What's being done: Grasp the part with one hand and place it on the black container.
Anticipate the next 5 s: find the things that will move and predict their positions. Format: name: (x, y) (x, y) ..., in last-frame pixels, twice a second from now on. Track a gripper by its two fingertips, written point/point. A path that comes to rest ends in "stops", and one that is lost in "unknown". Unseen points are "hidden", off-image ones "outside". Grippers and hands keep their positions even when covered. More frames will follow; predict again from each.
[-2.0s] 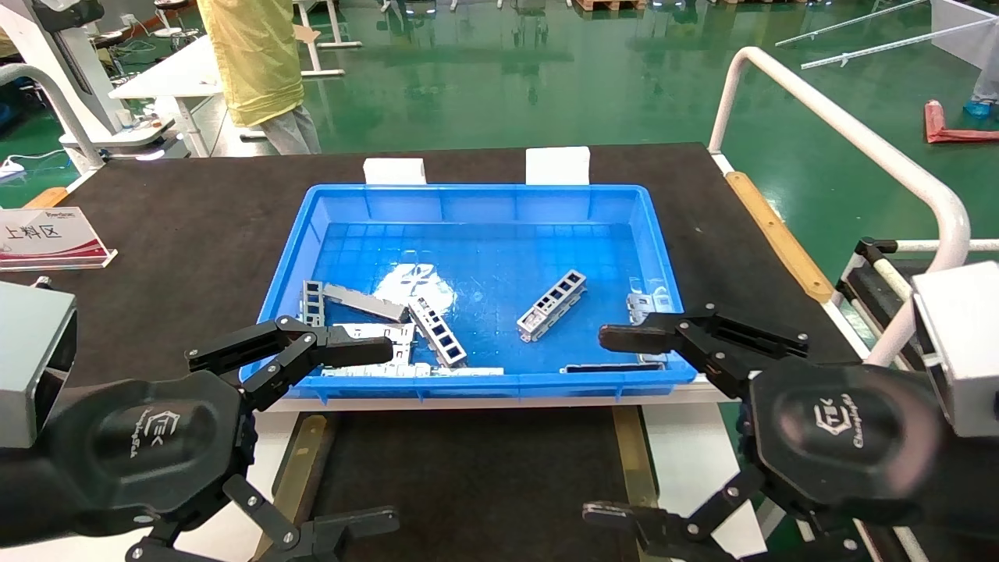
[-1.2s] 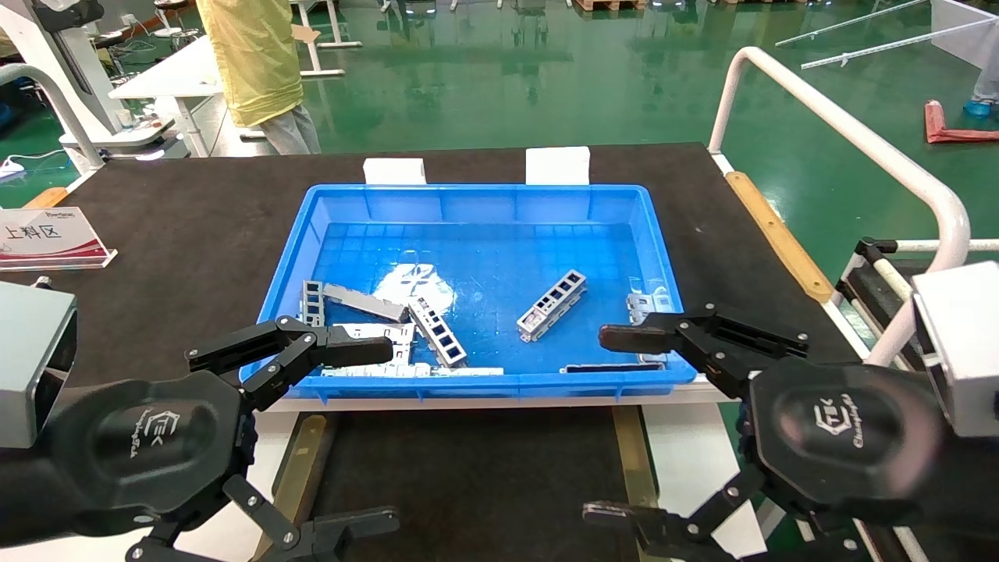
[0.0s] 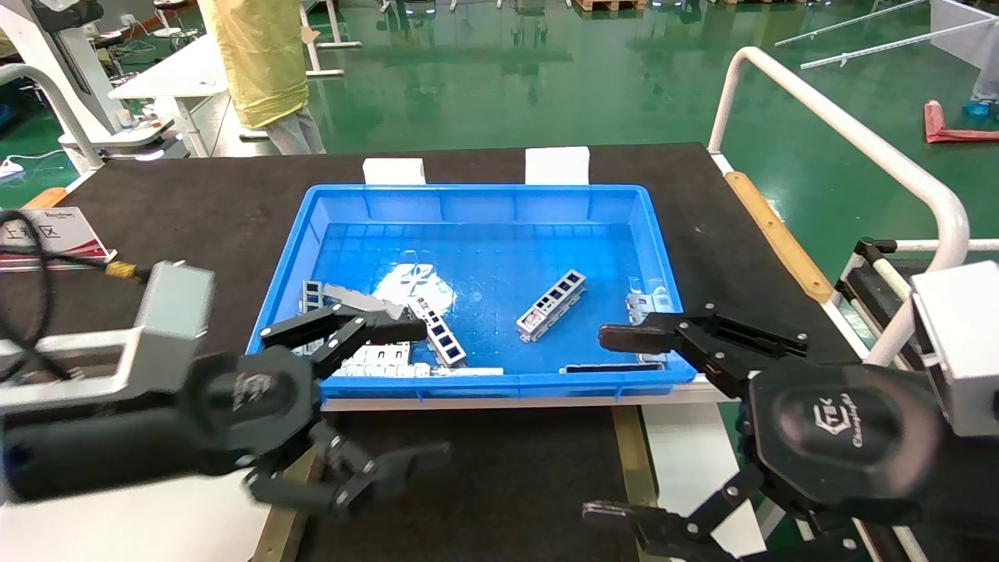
slotted metal bracket: (551, 304) (551, 304) (551, 304) (551, 304) (551, 304) (551, 304) (551, 304) (545, 278) (538, 246) (551, 228) (596, 295)
robot's left gripper: (411, 435)/(400, 333) (488, 360)/(465, 289) (542, 322)/(513, 269) (541, 309)/(508, 265) (542, 324)/(507, 282) (548, 333)/(514, 293) (543, 334)/(515, 303) (536, 327)/(523, 313) (523, 286)/(515, 278) (528, 253)/(521, 245) (540, 310)/(535, 298)
robot's right gripper: (607, 489)/(614, 354) (607, 489)/(614, 354) (607, 489)/(614, 354) (607, 489)/(614, 354) (607, 489)/(614, 354) (605, 487)/(612, 356) (594, 467)/(601, 368) (584, 436)/(588, 391) (583, 418)/(584, 407) stops

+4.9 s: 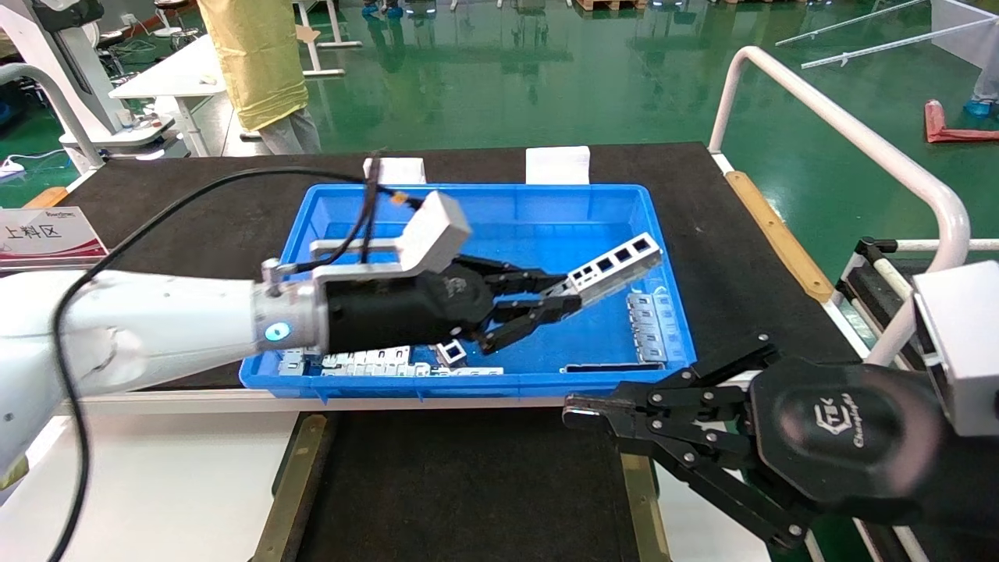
slotted metal bracket: (604, 275) (564, 378) (553, 509) (521, 528) (501, 496) (481, 465) (476, 459) (472, 456) (473, 459) (477, 465) (479, 467)
robot's left gripper: (546, 294)/(540, 283) (506, 400)/(502, 386) (496, 524)/(491, 508) (484, 552)/(476, 541) (474, 522)/(465, 517) (463, 491)/(454, 490) (462, 479)/(453, 480) (460, 480)/(451, 483) (464, 480)/(452, 483) (478, 493)/(452, 488) (473, 540)/(436, 505)
robot's right gripper: (583, 416)/(583, 409) (583, 416)/(583, 409) (583, 416)/(583, 409) (583, 416)/(583, 409) (583, 416)/(583, 409) (583, 416)/(583, 409) (583, 416)/(583, 409) (583, 416)/(583, 409) (583, 423)/(585, 402) (587, 450)/(593, 380) (600, 478)/(607, 361)

